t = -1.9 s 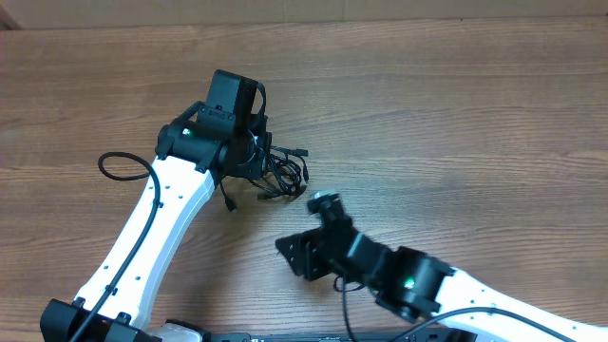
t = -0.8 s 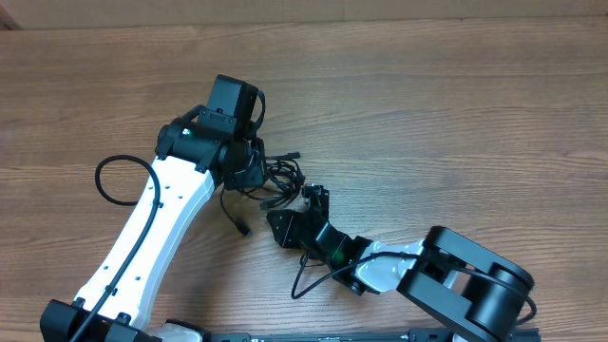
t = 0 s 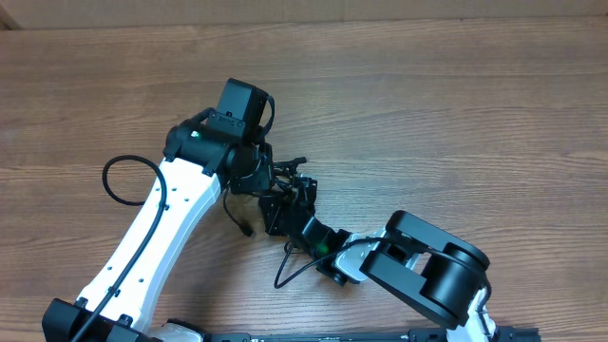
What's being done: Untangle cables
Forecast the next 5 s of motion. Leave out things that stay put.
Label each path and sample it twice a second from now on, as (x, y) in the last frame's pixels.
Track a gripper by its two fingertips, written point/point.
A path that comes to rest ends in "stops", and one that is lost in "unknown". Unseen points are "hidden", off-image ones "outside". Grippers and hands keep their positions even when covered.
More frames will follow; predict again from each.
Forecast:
black cable with white tag: (278, 183) (257, 175) (254, 157) (271, 161) (288, 165) (306, 169) (306, 169) (304, 165) (303, 169) (324, 176) (343, 185)
black USB cable: (272, 188) (252, 182) (252, 157) (272, 162) (292, 168) (312, 174) (312, 174) (312, 174) (303, 177) (320, 183) (337, 194)
thin black cable: (280, 186) (258, 181) (257, 157) (276, 162) (295, 168) (314, 173) (314, 173) (314, 173) (310, 176) (325, 181) (343, 191)
robot's left gripper: (265, 165)/(265, 165) (254, 138)/(254, 138) (236, 107)/(236, 107) (275, 81)/(275, 80) (327, 145)/(328, 145) (290, 170)/(312, 167) (273, 164)/(295, 155) (300, 168)/(313, 165) (302, 175)/(302, 175) (316, 162)/(316, 162) (337, 184)/(337, 184)
robot's right gripper: (267, 198)/(272, 199) (261, 241)/(261, 241) (305, 274)/(306, 274) (325, 239)/(368, 237) (361, 221)/(401, 219) (367, 226)/(408, 226) (369, 224)/(410, 224) (369, 224)/(411, 224) (369, 223)/(411, 224) (362, 220)/(402, 219) (339, 202)/(377, 204)

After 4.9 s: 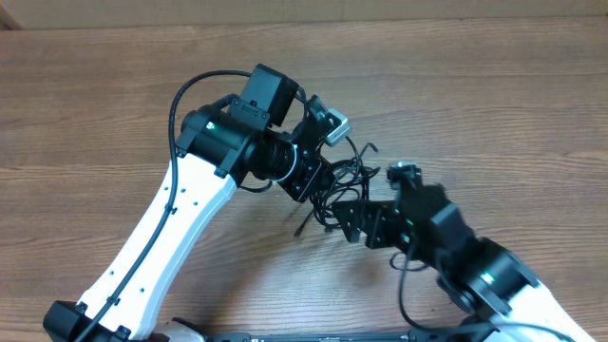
black cable with white tag: (342, 184) (346, 189) (351, 191) (353, 192) (353, 192) (353, 192) (353, 192) (353, 192) (355, 192) (356, 191) (357, 169)
black USB cable: (335, 193) (343, 198) (358, 205) (364, 206) (365, 206) (365, 206) (365, 206) (365, 206) (366, 206) (365, 206) (362, 183)
thin black cable: (342, 190) (348, 195) (361, 202) (367, 203) (368, 203) (368, 203) (368, 203) (368, 203) (369, 204) (369, 204) (365, 182)
robot's left gripper: (333, 182)/(333, 182) (288, 158)/(288, 159) (223, 133)/(223, 133) (293, 145)/(318, 145) (381, 184)/(401, 183) (386, 189)/(389, 188) (370, 183)/(388, 179) (377, 188)/(388, 187) (386, 184)/(386, 184) (392, 183)/(392, 183) (358, 119)/(358, 119)
robot's right gripper: (337, 207)/(373, 205) (382, 197)/(417, 215) (402, 195)/(437, 216) (414, 179)/(457, 197) (453, 209)/(499, 229) (453, 212)/(500, 233) (453, 212)/(500, 233) (453, 213)/(500, 234) (454, 217)/(501, 237) (454, 219)/(501, 240) (438, 217)/(483, 234)

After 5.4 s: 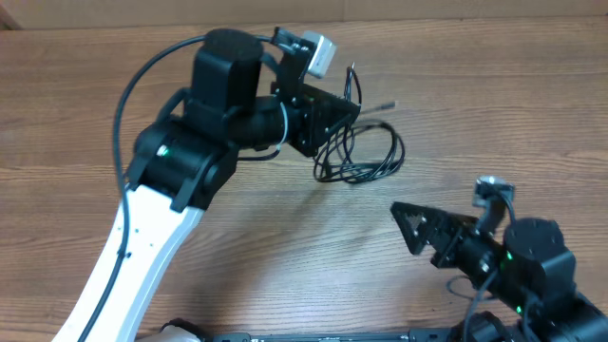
black cable with white tag: (359, 141) (333, 158) (322, 134) (290, 145) (295, 166) (280, 154) (265, 142) (261, 142) (254, 174) (254, 203) (271, 192)
black USB cable: (359, 154) (331, 171) (322, 149) (290, 164) (295, 182) (322, 182) (350, 181) (375, 186) (378, 205) (368, 219) (364, 220)
thin black cable: (361, 152) (335, 174) (324, 150) (294, 167) (299, 184) (327, 184) (354, 184) (378, 192) (380, 215) (373, 230) (369, 231)
robot's left gripper: (354, 108)/(354, 108) (342, 121)/(342, 121) (345, 100)/(345, 101) (274, 80)/(274, 80) (300, 111)/(300, 112) (294, 81)/(294, 81) (146, 44)/(146, 44) (122, 65)/(122, 65) (108, 75)/(108, 75) (60, 133)/(60, 133) (178, 79)/(178, 79)
robot's right gripper: (397, 207)/(430, 213) (355, 176)/(371, 180) (351, 186)/(366, 193) (365, 184)/(387, 194) (341, 158)/(370, 155) (348, 196)/(368, 197) (408, 190)/(428, 198) (471, 203)/(493, 221) (508, 212)/(530, 241) (505, 197)/(519, 226) (385, 192)/(405, 192)

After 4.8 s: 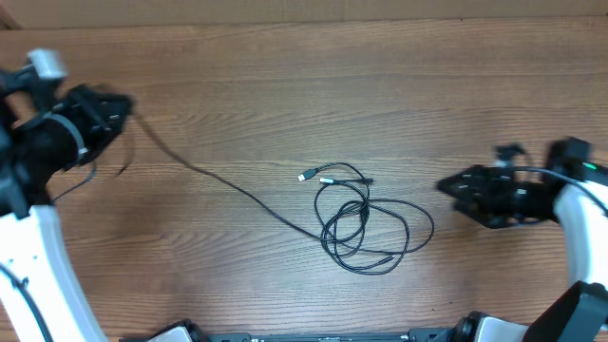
black cable with white tag: (271, 209) (271, 166) (266, 163) (277, 161) (299, 138) (310, 158) (320, 179) (331, 199) (328, 197) (325, 195) (312, 190)
black USB cable: (364, 220) (364, 220) (364, 220) (362, 220) (347, 198) (344, 201) (340, 204) stops
thin black cable: (369, 231) (369, 231) (367, 231) (365, 231) (349, 208) (344, 210) (340, 212) (335, 215) stops
robot's left gripper: (139, 99)/(139, 99) (173, 45)/(173, 45) (176, 57)/(176, 57) (187, 81)/(187, 81) (197, 126)/(197, 126) (260, 145)/(260, 145) (302, 172)/(303, 172) (318, 189)/(318, 189) (310, 193)/(310, 193) (302, 184)/(302, 184) (282, 164)/(282, 164)
robot's right gripper: (432, 189)/(447, 202) (329, 211)/(349, 190) (255, 209)/(278, 175) (289, 169)/(289, 169) (332, 76)/(332, 76) (325, 101)/(325, 101) (349, 145)/(349, 145) (345, 170)/(345, 170) (331, 163)/(331, 163) (327, 164)/(327, 164) (319, 152)/(319, 152)

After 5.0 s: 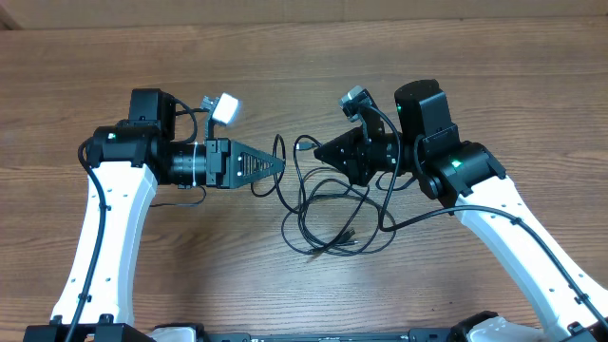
black cable with white tag: (312, 190) (313, 188) (311, 191) (309, 192) (309, 186) (360, 170) (511, 98) (584, 130) (597, 174) (601, 213) (576, 210)
robot's left gripper: (282, 164)/(282, 164) (292, 168)/(292, 168) (293, 167)/(293, 167) (293, 167)/(293, 167) (293, 168)/(293, 167) (284, 178)/(297, 171) (263, 183)/(291, 180) (238, 185)/(275, 185) (207, 186)/(252, 189) stops
robot's right gripper: (319, 152)/(319, 152) (315, 136)/(315, 136) (303, 151)/(305, 149) (288, 160)/(293, 152) (290, 146)/(290, 146) (354, 130)/(354, 130) (561, 5)/(561, 5) outside outside outside outside

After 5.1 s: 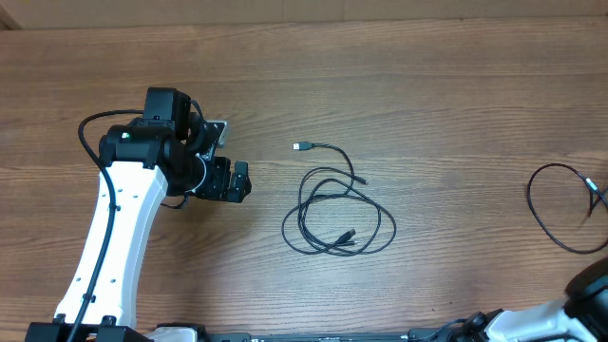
robot's right gripper: outside (507, 73)/(533, 105) (394, 160)/(433, 185) (366, 186)/(407, 209) (363, 176)/(401, 203) (358, 172)/(385, 194) (327, 181)/(347, 194) (333, 191)/(343, 202) (333, 188)/(339, 197) (336, 189)/(342, 198) (338, 196)/(338, 196)

